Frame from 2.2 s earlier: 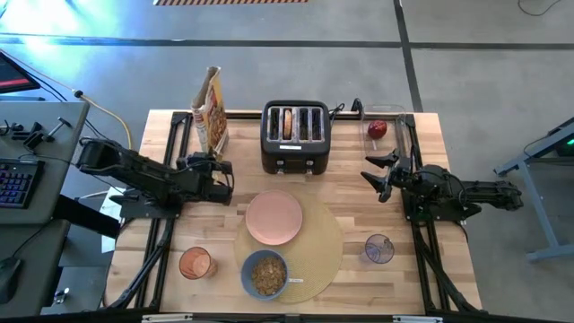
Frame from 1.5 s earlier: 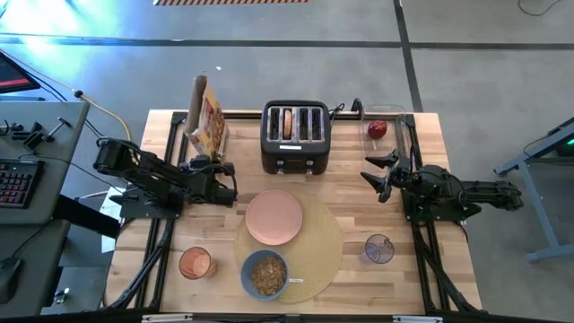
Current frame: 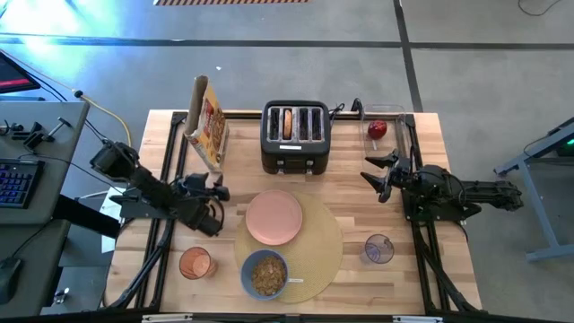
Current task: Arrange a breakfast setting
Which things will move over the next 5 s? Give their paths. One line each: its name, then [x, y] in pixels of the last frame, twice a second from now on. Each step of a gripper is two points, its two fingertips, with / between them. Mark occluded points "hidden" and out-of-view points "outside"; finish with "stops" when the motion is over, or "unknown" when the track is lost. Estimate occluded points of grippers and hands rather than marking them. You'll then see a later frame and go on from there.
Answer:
robot's left gripper: [209, 173]/[222, 175] [219, 171]/[231, 176] [225, 169]/[237, 176] [230, 165]/[244, 173] [233, 163]/[247, 171] [246, 171]/[259, 181] [282, 187]/[290, 203] [299, 182]/[302, 199] [305, 170]/[306, 187] stops
robot's right gripper: [361, 172]/[364, 159] [361, 172]/[364, 159] [361, 172]/[364, 159] [361, 172]/[364, 159] [361, 172]/[364, 159] [361, 172]/[364, 159] [361, 171]/[365, 158] [364, 165]/[368, 152] [374, 162]/[373, 150] [379, 151]/[379, 140] [358, 168]/[364, 166]

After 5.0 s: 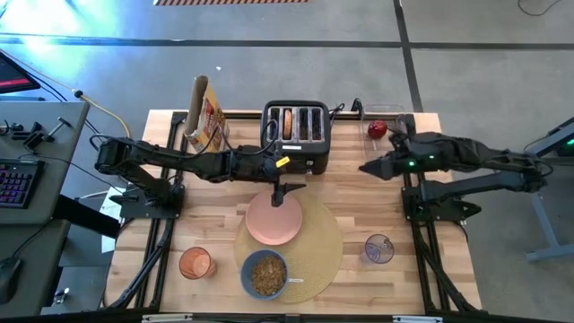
robot's right gripper: [358, 168]/[364, 166] [361, 200]/[373, 198] [373, 218]/[387, 217] [382, 238]/[398, 235] [383, 245]/[395, 242] [384, 245]/[390, 244] [387, 245]/[389, 244] [389, 242]/[389, 242] stops

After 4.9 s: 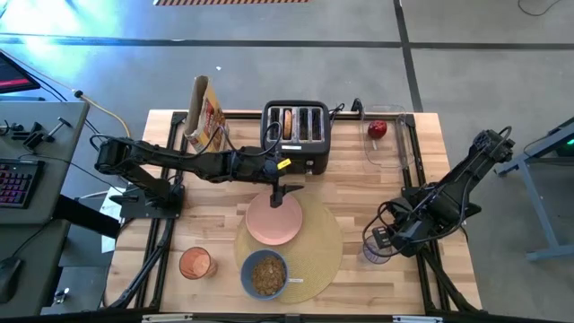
robot's right gripper: [390, 239]/[390, 239] [395, 241]/[395, 241] [399, 236]/[399, 236] [399, 236]/[399, 236] [400, 231]/[400, 231] [394, 236]/[398, 236] [385, 244]/[393, 243] [385, 246]/[392, 245] [387, 245]/[388, 245] [388, 246]/[388, 246] [392, 245]/[392, 245]

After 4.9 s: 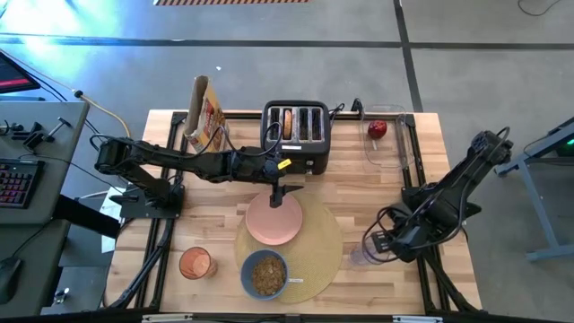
spoon with purple handle: [371, 251] [371, 249] [376, 241] [374, 235] [352, 225] [337, 223] [333, 229] [328, 235] [320, 242] [312, 251] [305, 263]
robot's left gripper: [303, 169]/[304, 186] [303, 169]/[304, 186] [303, 169]/[304, 186] [303, 169]/[304, 186] [303, 169]/[304, 186] [303, 169]/[304, 186] [303, 169]/[304, 186] [300, 172]/[301, 188] [290, 176]/[291, 192] [265, 173]/[266, 190] [258, 175]/[258, 192]
robot's right gripper: [391, 246]/[391, 246] [398, 238]/[398, 238] [406, 230]/[406, 230] [400, 224]/[400, 224] [378, 212]/[378, 212] [356, 204]/[356, 204] [344, 206]/[344, 206] [335, 212]/[335, 212] [325, 218]/[325, 218] [314, 228]/[314, 228] [305, 243]/[305, 243]

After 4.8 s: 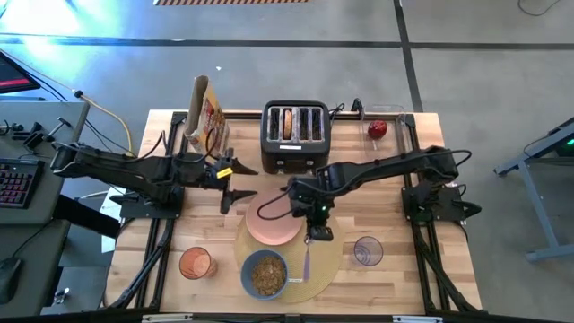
spoon with purple handle: [307, 258] [302, 270] [299, 275] [297, 275] stops
robot's right gripper: [308, 235]/[308, 235] [301, 249]/[301, 249] [297, 252]/[297, 252] [297, 249]/[297, 249] [297, 247]/[297, 247] [298, 248]/[298, 248] [297, 247]/[297, 247] [297, 246]/[296, 244] [301, 245]/[301, 243] [307, 232]/[307, 230] [313, 191]/[313, 188]

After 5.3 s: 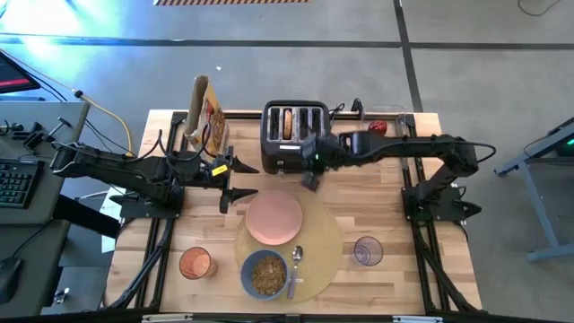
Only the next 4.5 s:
robot's left gripper: [259, 173]/[259, 190] [259, 173]/[258, 190] [260, 171]/[259, 189] [259, 165]/[260, 183] [258, 160]/[260, 178] [258, 157]/[260, 175] [257, 151]/[261, 169] stops
robot's right gripper: [303, 163]/[304, 161] [296, 126]/[298, 123] [284, 98]/[291, 92] [280, 100]/[286, 96] [289, 109]/[296, 105] [284, 118]/[291, 115] [282, 124]/[289, 121] [286, 121]/[289, 120] stops

